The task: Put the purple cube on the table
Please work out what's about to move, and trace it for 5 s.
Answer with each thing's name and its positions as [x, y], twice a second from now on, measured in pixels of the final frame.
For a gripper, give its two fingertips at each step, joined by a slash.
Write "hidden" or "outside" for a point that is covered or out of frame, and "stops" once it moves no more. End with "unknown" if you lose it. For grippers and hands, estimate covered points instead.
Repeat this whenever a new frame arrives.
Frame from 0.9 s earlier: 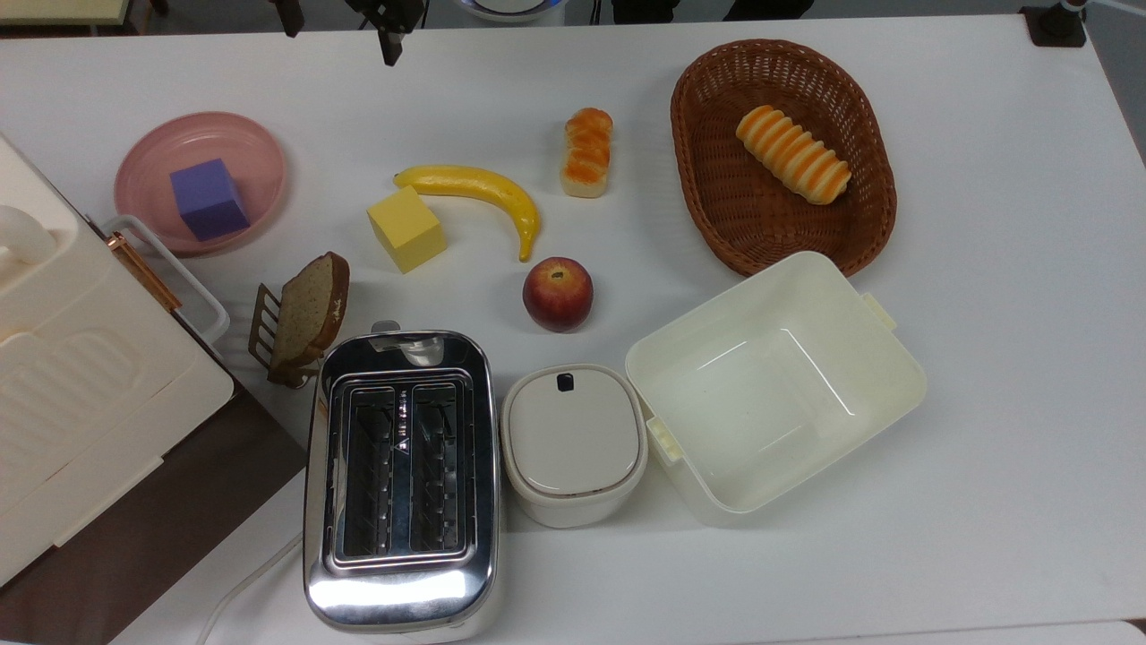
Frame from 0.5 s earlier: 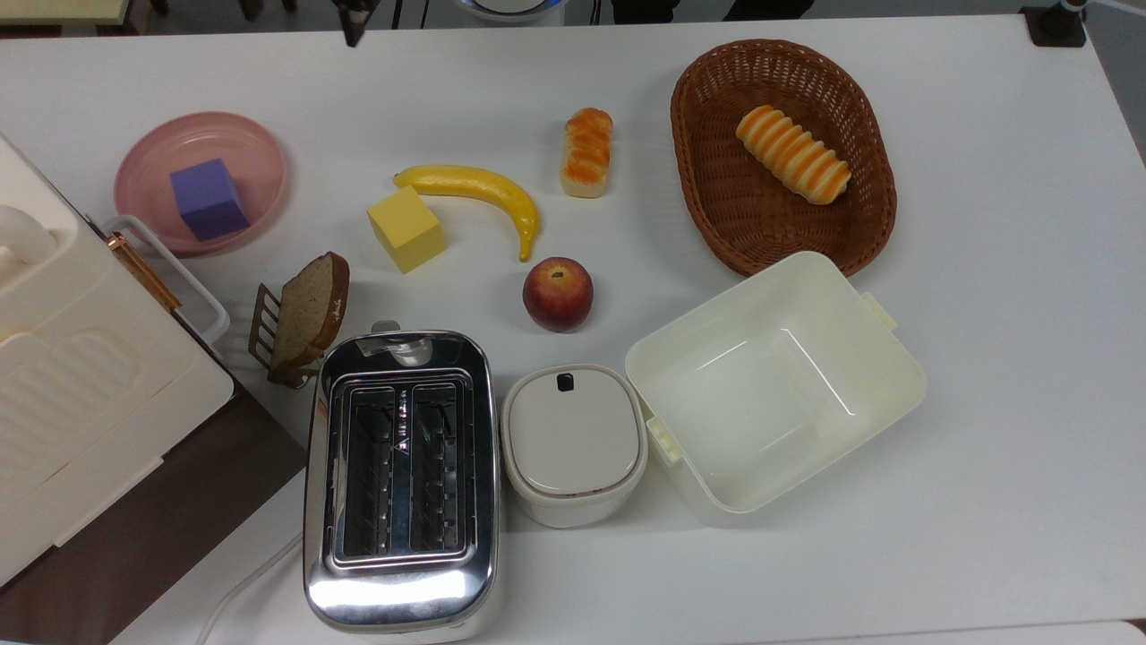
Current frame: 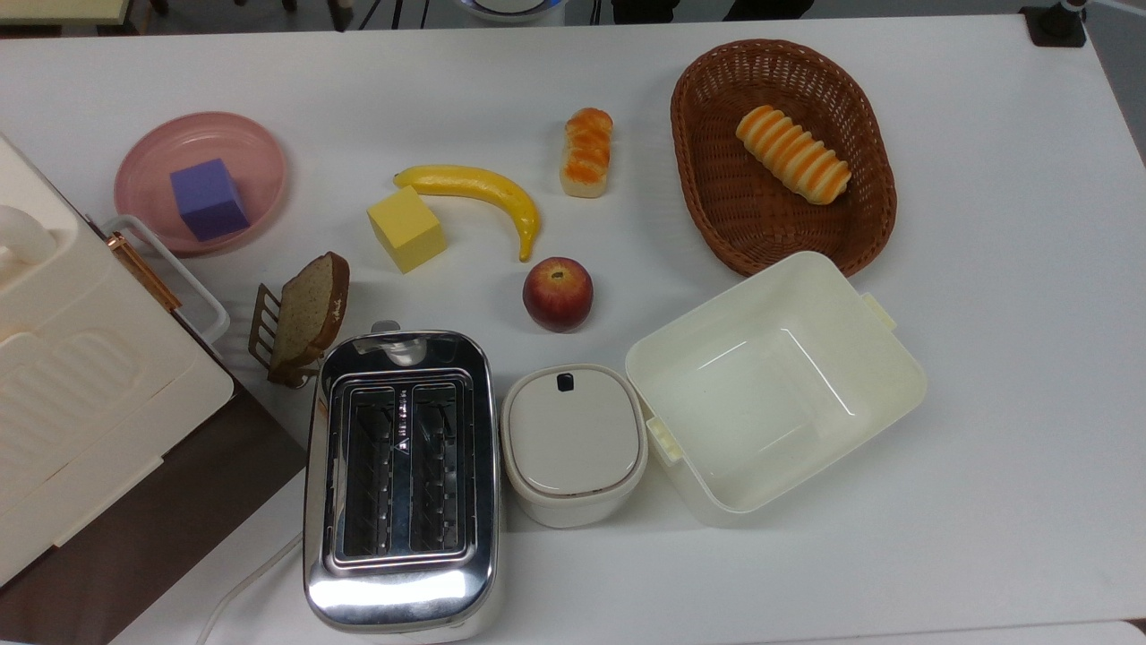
black robot gripper: outside [134, 0]/[201, 41] [148, 126]/[203, 170] [165, 162]/[200, 209] [165, 163]/[192, 211] [160, 157]/[187, 204] [164, 158]/[190, 205] [170, 164]/[197, 210] [175, 169]/[202, 216] [192, 185]/[217, 233] [195, 185]/[219, 227]

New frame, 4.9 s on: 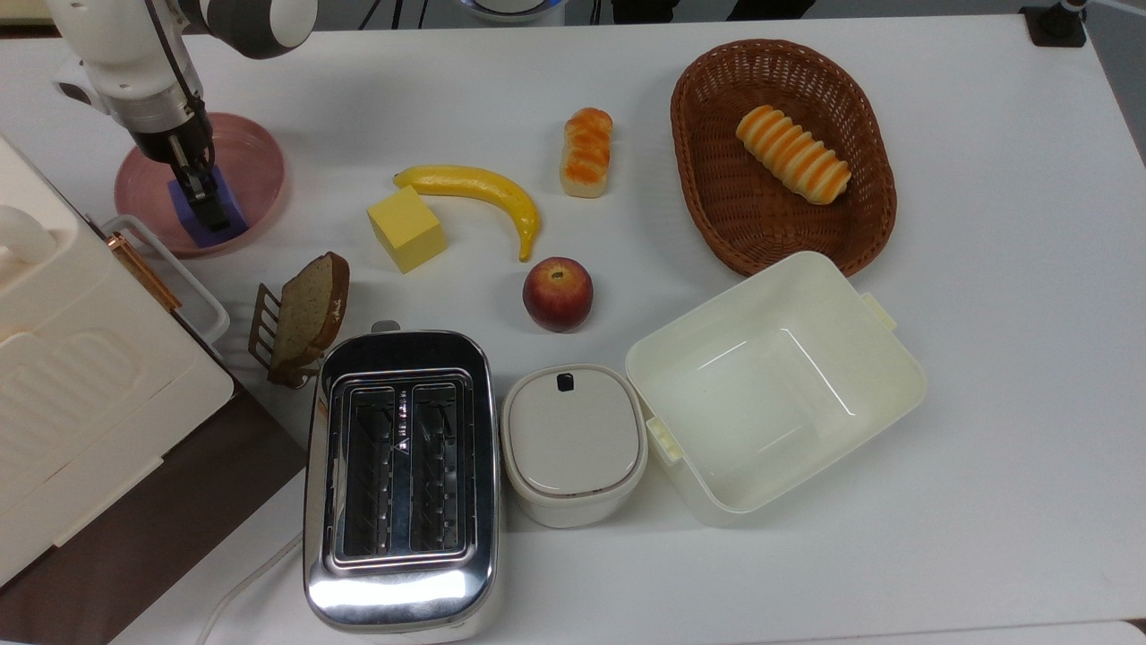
purple cube: [208, 206] [208, 203] [315, 192] [365, 201] [398, 220] [496, 319] [512, 335] stops
black robot gripper: [195, 186]/[218, 228] [192, 179]/[224, 222] [299, 169]/[336, 208] [346, 180]/[389, 216] [360, 184]/[423, 221] [357, 180]/[434, 222] [303, 124]/[387, 167] [263, 51]/[367, 82] [278, 51]/[386, 78] stops

